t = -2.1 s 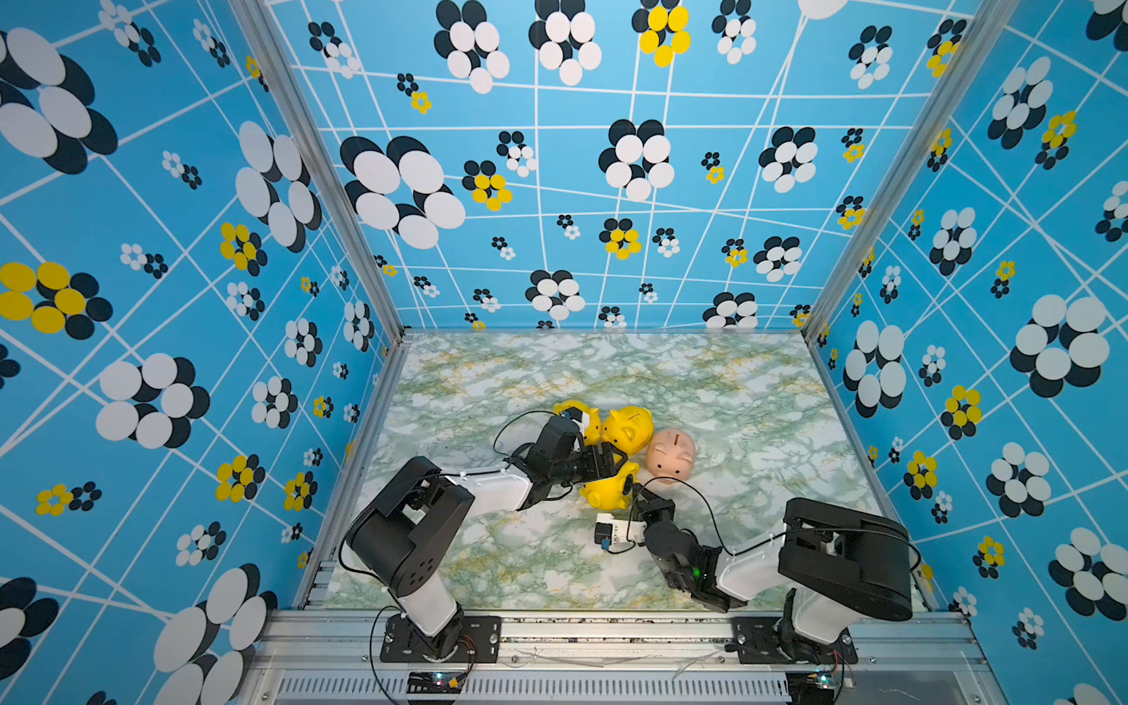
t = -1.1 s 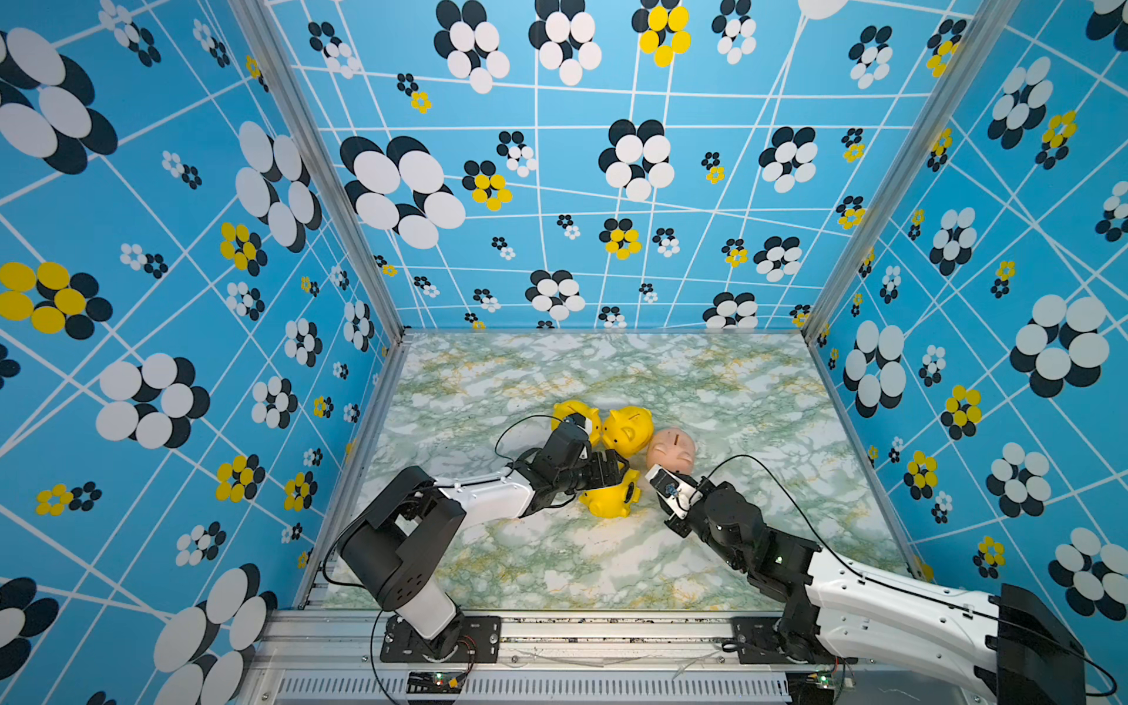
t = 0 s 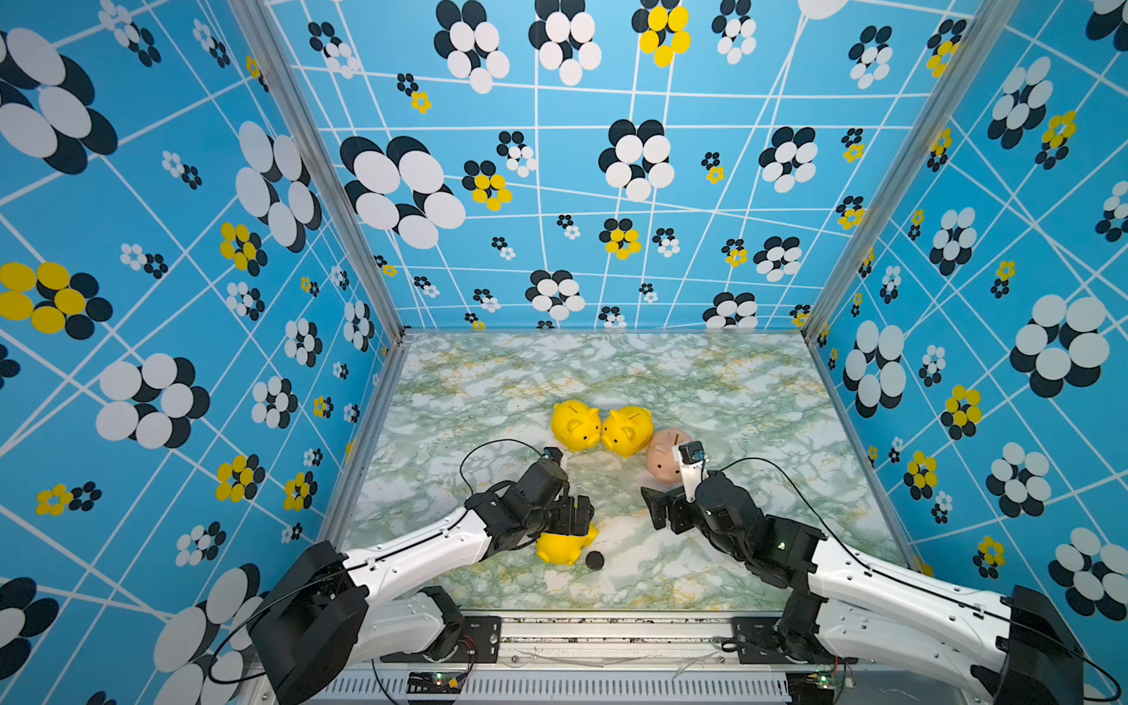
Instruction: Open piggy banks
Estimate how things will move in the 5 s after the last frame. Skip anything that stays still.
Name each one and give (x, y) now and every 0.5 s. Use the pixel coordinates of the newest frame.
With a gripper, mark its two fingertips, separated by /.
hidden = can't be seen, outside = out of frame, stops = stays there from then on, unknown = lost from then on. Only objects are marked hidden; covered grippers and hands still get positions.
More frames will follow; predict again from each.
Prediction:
yellow piggy bank: (564, 539) (553, 548) (545, 539) (544, 542) (539, 546) (532, 566) (529, 566) (527, 566) (525, 564) (529, 556) (541, 520)
robot's left gripper: (550, 508)/(592, 513) (539, 512)/(581, 518) (528, 504)/(571, 507) (520, 512)/(564, 514) (516, 516)/(560, 514) (515, 537)/(556, 529) (515, 533)/(555, 523) (513, 530)/(552, 519) (513, 528)/(552, 517) (516, 522)/(554, 508) (511, 489)/(546, 474)
robot's right gripper: (643, 490)/(684, 474) (635, 501)/(674, 483) (620, 511)/(655, 489) (582, 549)/(604, 534) (553, 550)/(567, 544) (551, 545)/(566, 540) (550, 554)/(562, 551) (551, 576)/(563, 571) (532, 566)/(545, 563) (528, 549)/(540, 547) (543, 520)/(554, 520)

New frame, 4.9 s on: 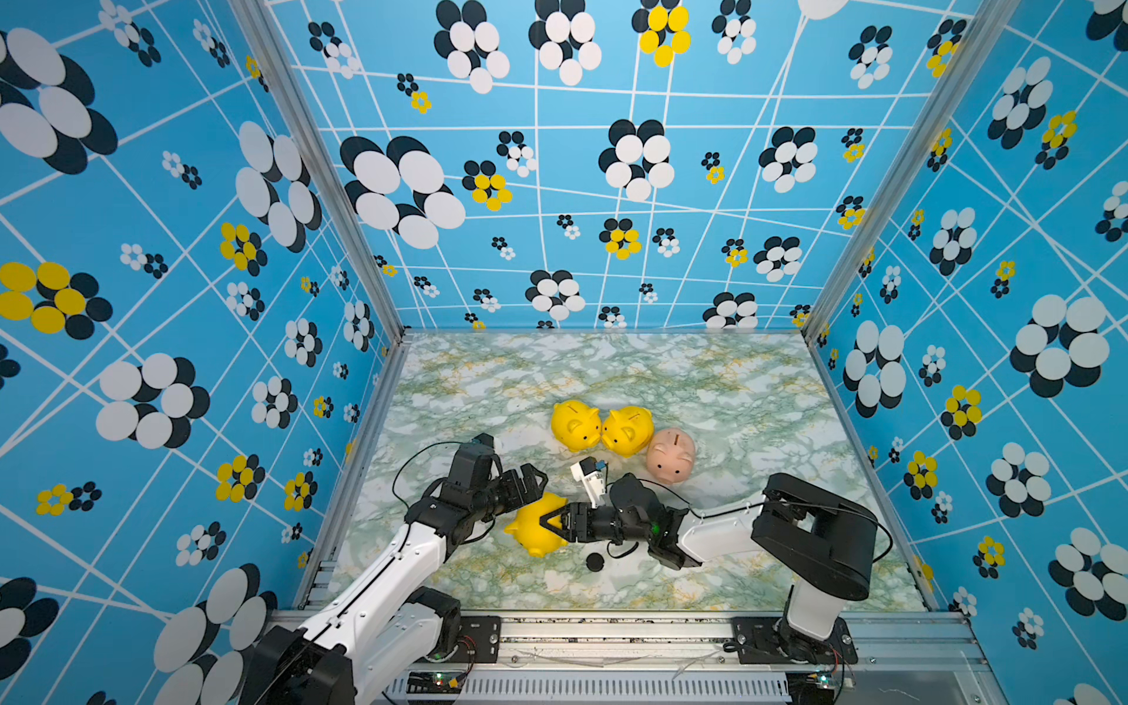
yellow piggy bank: (539, 523) (549, 497) (553, 487) (568, 472) (576, 474) (573, 474) (571, 474) (545, 474) (501, 472) (488, 469) (488, 469)
robot's left gripper: (511, 493)/(546, 478) (524, 477)/(553, 466) (525, 480)/(553, 471) (562, 474)/(592, 474) (569, 458)/(604, 460) (544, 456)/(590, 461) (555, 451)/(598, 462) (536, 457)/(576, 462) (478, 444)/(517, 442) (462, 429)/(507, 426) (446, 427)/(495, 417)
robot's right gripper: (541, 522)/(553, 521) (569, 508)/(578, 511) (571, 504)/(580, 508) (580, 504)/(595, 506) (592, 509)/(613, 509) (621, 514)/(654, 505) (635, 518)/(670, 505) (635, 518)/(669, 502) (612, 527)/(640, 506) (606, 578)/(625, 549) (601, 580)/(612, 559)

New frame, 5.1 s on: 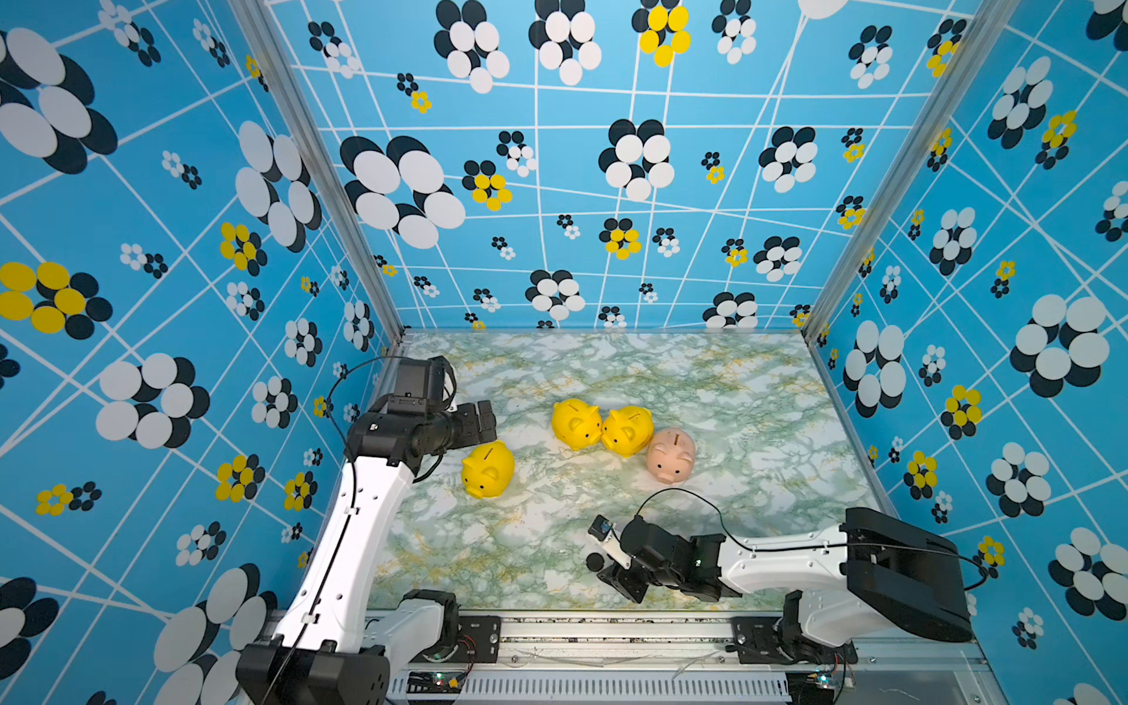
yellow piggy bank: (576, 425) (576, 425) (576, 425) (576, 425) (576, 425) (575, 430) (573, 436) (583, 475) (594, 483) stops
black round plug: (594, 562) (561, 550) (503, 526) (492, 522) stops
robot's left gripper: (446, 430)/(495, 420) (439, 436)/(488, 424) (445, 455)/(492, 442) (460, 449)/(504, 436) (519, 421)/(562, 415) (553, 385)/(593, 381) (558, 407)/(593, 408) (566, 448)/(602, 454) (584, 451)/(625, 464) (580, 447)/(622, 466) (578, 461)/(617, 486)
robot's right gripper: (599, 578)/(610, 558) (564, 559)/(570, 547) (499, 532)/(507, 521) (524, 538)/(538, 518) (592, 541)/(625, 507) (648, 521)/(689, 502) (673, 508)/(718, 494) stops

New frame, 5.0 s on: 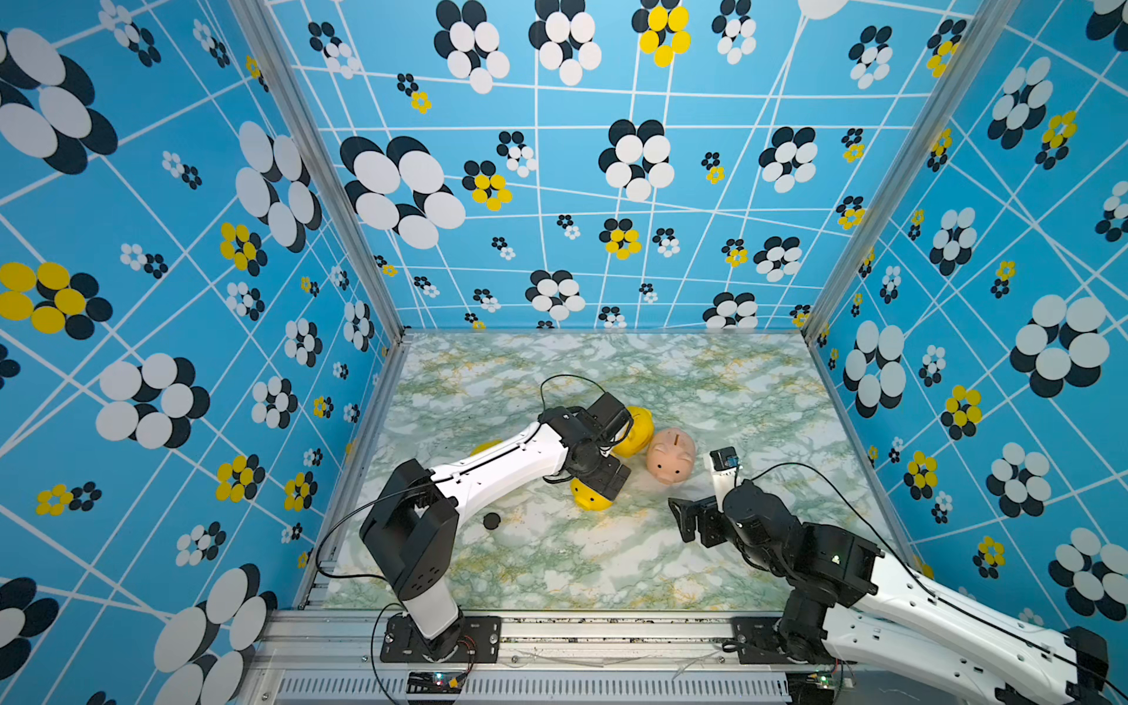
yellow piggy bank: (594, 485) (594, 485) (594, 485) (598, 497) (624, 536) (599, 530) (598, 529) (598, 529) (596, 525) stops
robot's left gripper: (578, 461)/(617, 486) (580, 464)/(619, 490) (574, 466)/(610, 492) (579, 478)/(613, 501) (596, 525)/(629, 535) (579, 509)/(618, 514) (573, 504)/(612, 513) (574, 491)/(613, 504) (572, 488)/(615, 503) (579, 482)/(621, 496) (584, 484)/(625, 491)
robot's right gripper: (671, 501)/(715, 487) (669, 500)/(714, 487) (666, 499)/(710, 487) (665, 500)/(710, 487) (661, 498)/(705, 483) (655, 506)/(698, 490) (652, 523)/(693, 511) (629, 528)/(667, 519) (615, 527)/(651, 519) (614, 527)/(650, 519) (626, 523)/(661, 516)

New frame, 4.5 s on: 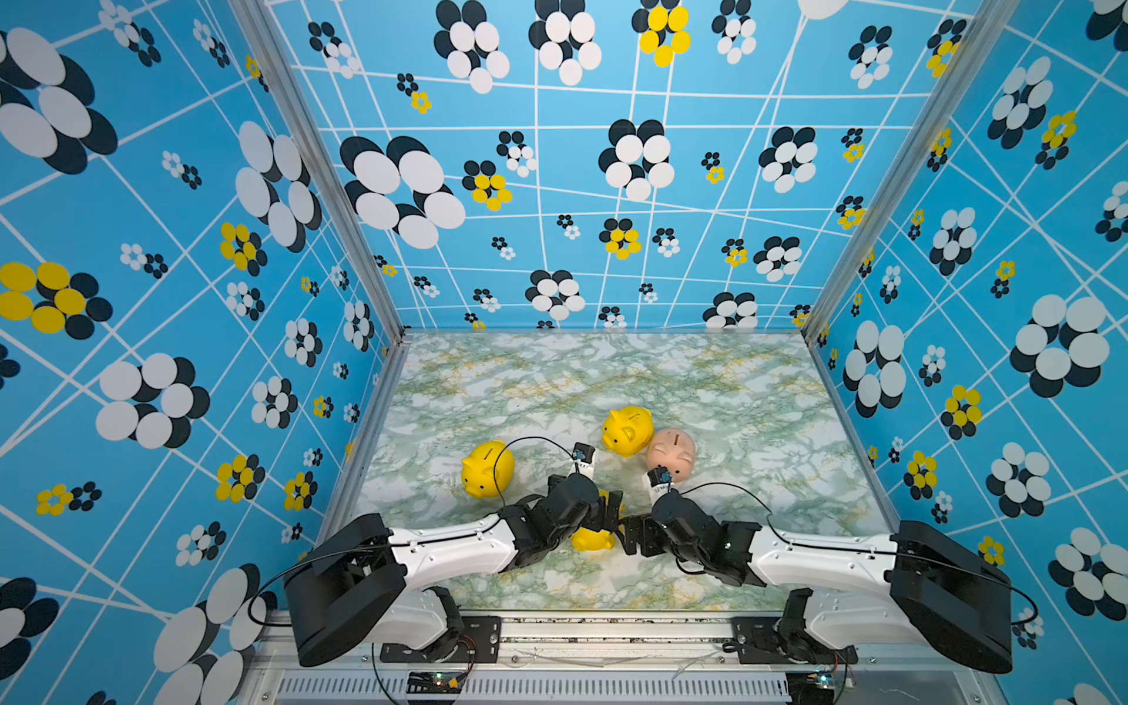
robot's right gripper: (614, 527)/(650, 519) (626, 523)/(661, 516) (630, 524)/(663, 518) (626, 526)/(658, 520) (624, 526)/(656, 520) (623, 524)/(655, 518) (622, 519)/(644, 513) (611, 518)/(622, 514) (606, 514)/(612, 512) stops

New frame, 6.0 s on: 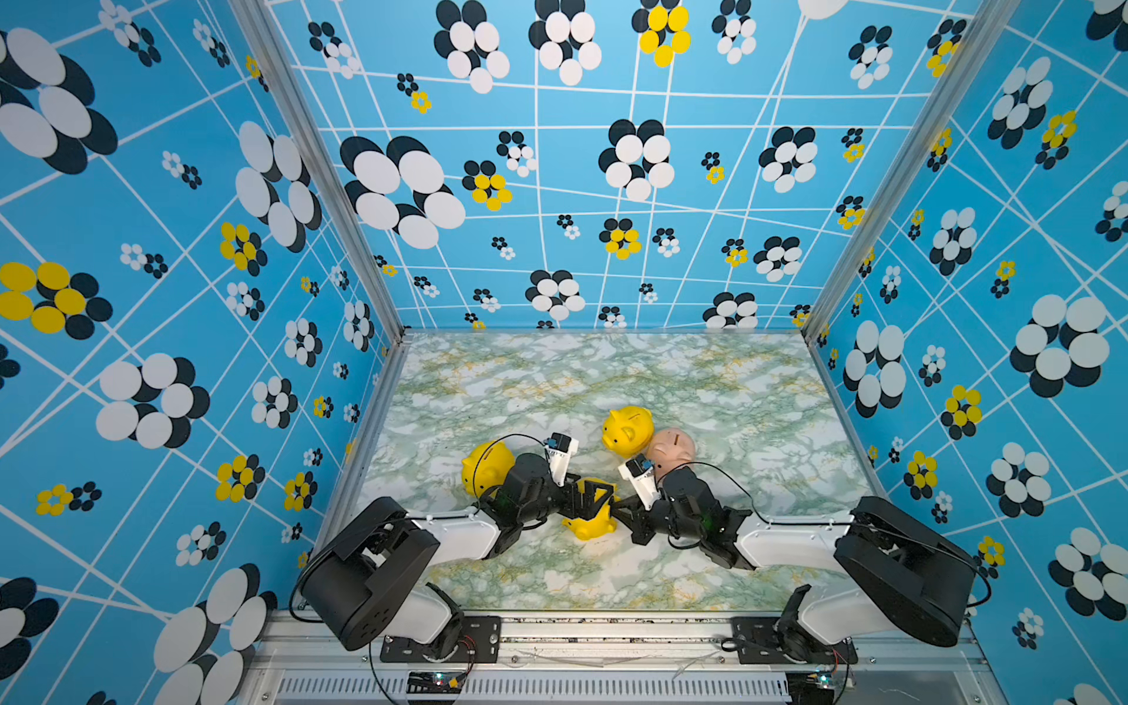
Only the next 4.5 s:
robot's left gripper: (582, 483)/(613, 493) (591, 485)/(620, 494) (594, 488)/(621, 495) (595, 490)/(621, 494) (595, 489)/(621, 492) (593, 489)/(622, 491) (594, 489)/(624, 492) (593, 486)/(623, 488) (591, 482)/(623, 484) (601, 490)/(641, 507)
robot's right gripper: (606, 512)/(607, 511) (614, 515)/(615, 514) (616, 517)/(617, 516) (617, 518)/(618, 516) (619, 515)/(619, 514) (621, 514)/(621, 513) (625, 515)/(625, 514) (627, 521)/(642, 502) (660, 490)/(701, 470) (675, 479)/(722, 474)

